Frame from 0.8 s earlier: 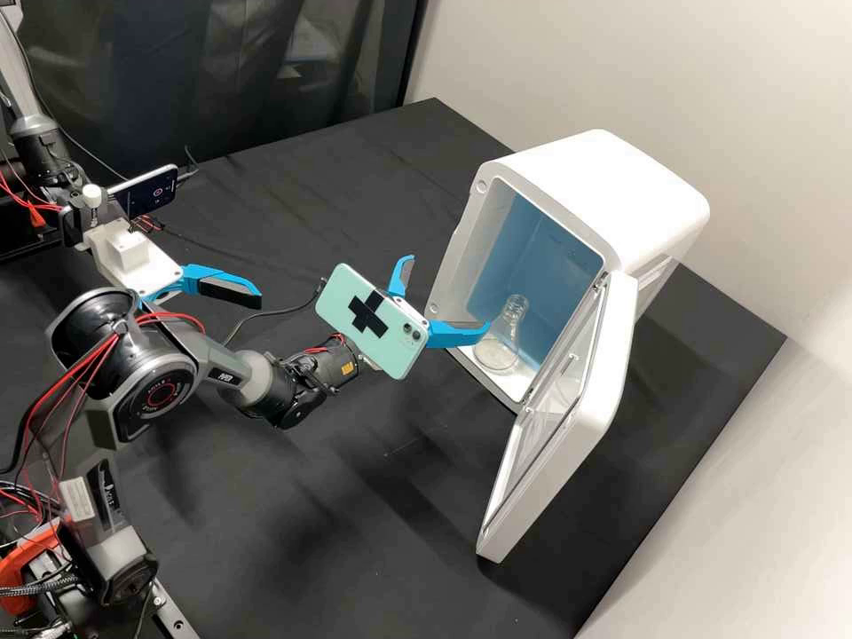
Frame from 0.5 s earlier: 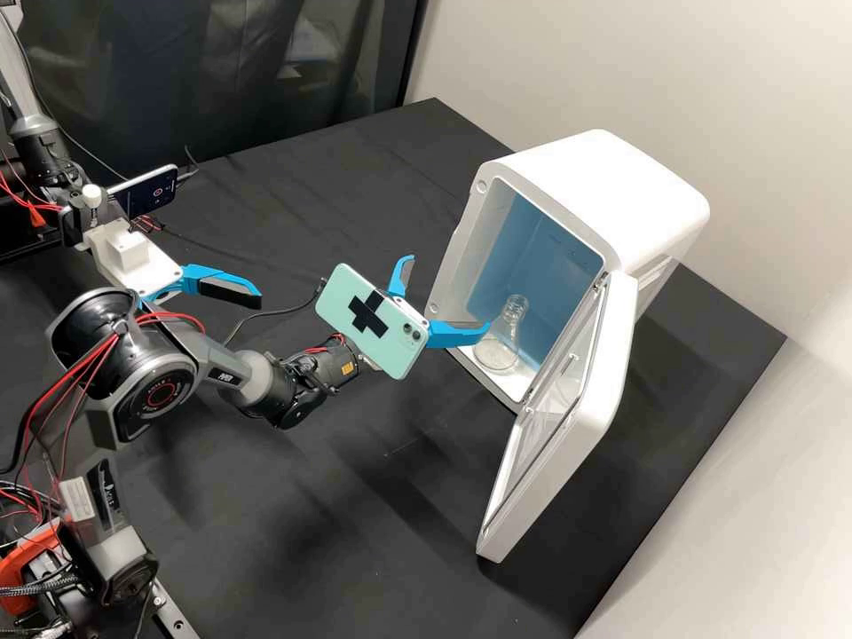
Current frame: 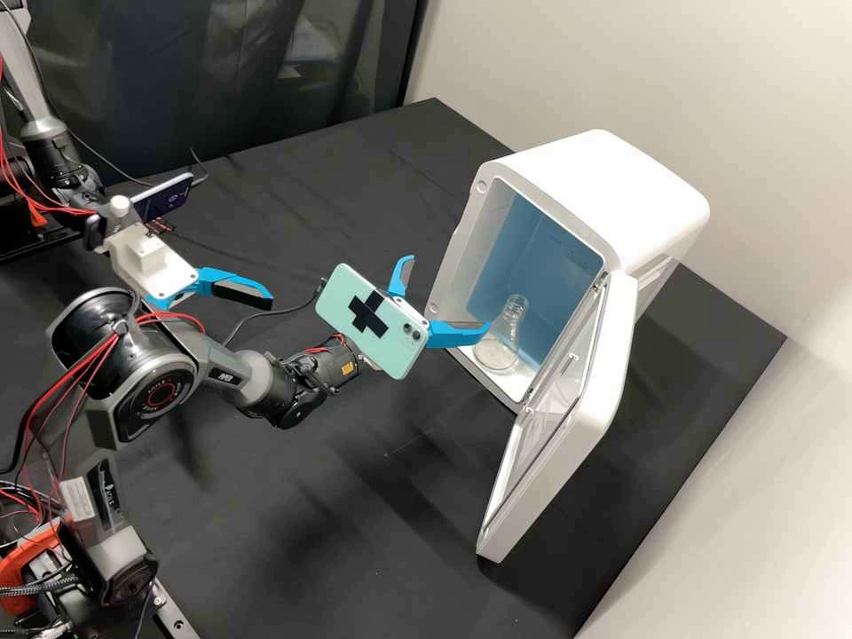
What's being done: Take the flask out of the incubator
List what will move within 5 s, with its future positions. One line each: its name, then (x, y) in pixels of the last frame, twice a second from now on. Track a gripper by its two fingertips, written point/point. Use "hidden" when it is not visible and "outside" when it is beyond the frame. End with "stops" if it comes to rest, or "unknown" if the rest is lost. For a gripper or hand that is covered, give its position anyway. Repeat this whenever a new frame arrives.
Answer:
left gripper: (273, 304)/(201, 359) (297, 266)/(234, 325) (309, 249)/(248, 309) stops
right gripper: (413, 257)/(490, 323) (413, 257)/(490, 323) (413, 257)/(490, 323) (406, 266)/(484, 331) (423, 284)/(495, 351) (457, 293)/(521, 362) (465, 278)/(530, 339) (470, 277)/(533, 337) (476, 277)/(538, 335) (483, 283)/(543, 343) (489, 294)/(546, 359)

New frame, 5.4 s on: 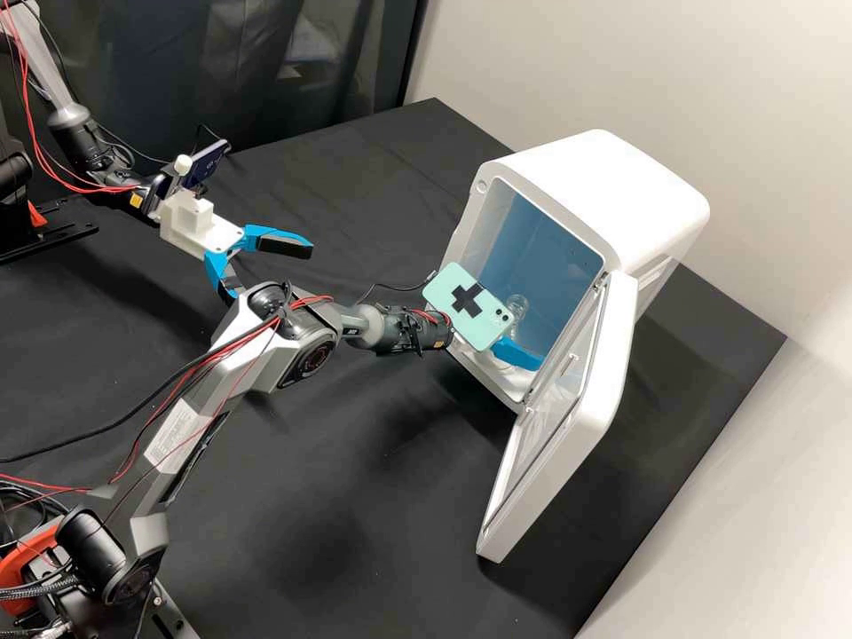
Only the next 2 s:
right gripper: (491, 298)/(546, 363) (498, 305)/(548, 357) (506, 312)/(549, 350) (511, 318)/(548, 346) (513, 319)/(546, 343)

